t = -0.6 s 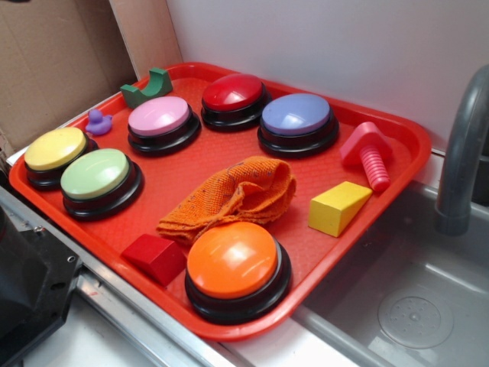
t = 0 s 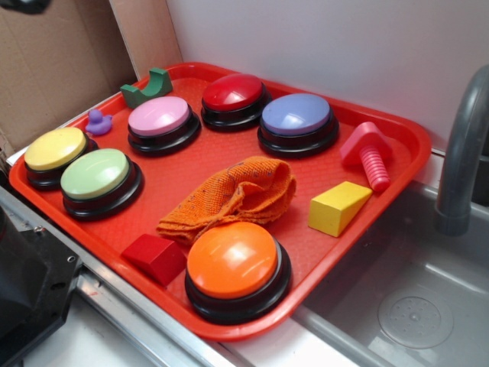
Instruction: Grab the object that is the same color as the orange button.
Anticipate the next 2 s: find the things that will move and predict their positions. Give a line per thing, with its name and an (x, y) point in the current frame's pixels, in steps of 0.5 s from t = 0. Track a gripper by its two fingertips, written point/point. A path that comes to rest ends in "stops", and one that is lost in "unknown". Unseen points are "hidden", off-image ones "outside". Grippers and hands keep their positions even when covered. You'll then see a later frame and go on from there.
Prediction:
robot's right gripper: (12, 6)/(49, 16) (146, 69)/(192, 87) (210, 149)/(252, 169) (220, 188)/(258, 210) (223, 193)/(249, 209)

